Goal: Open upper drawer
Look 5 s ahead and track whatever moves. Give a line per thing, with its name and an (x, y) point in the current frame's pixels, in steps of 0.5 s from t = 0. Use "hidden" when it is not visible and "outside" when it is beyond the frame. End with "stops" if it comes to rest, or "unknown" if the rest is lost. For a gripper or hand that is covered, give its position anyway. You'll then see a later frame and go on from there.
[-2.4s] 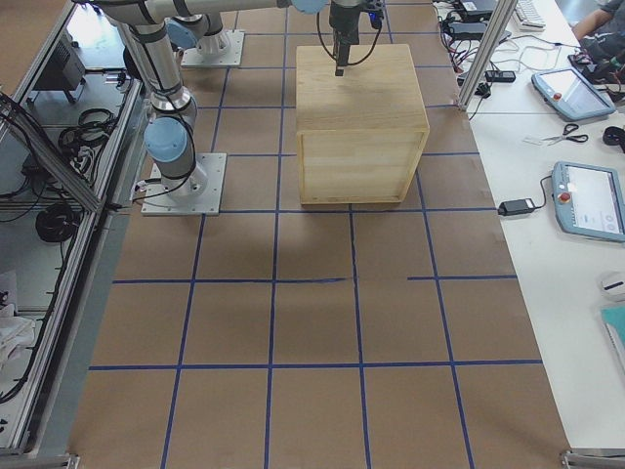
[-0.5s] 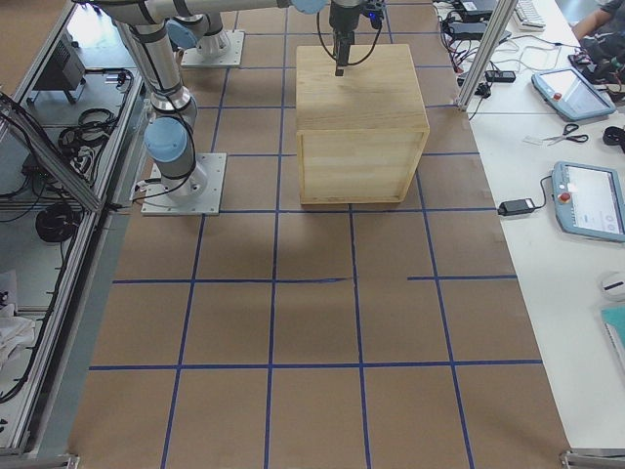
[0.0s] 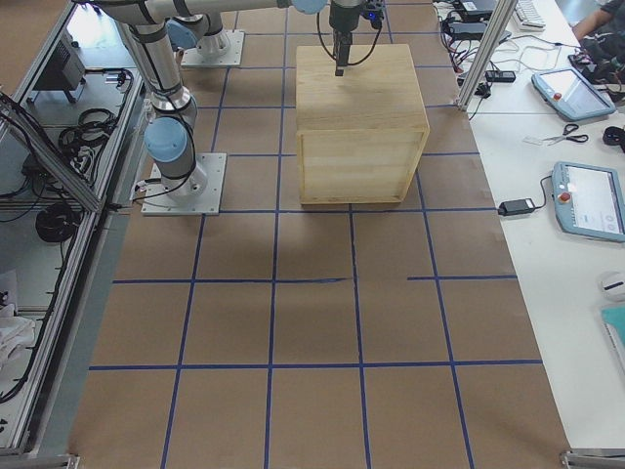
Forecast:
wooden upper drawer: hidden hidden (353, 77) (353, 74) (353, 71) (352, 67) (352, 62) (351, 57) (351, 53) stops

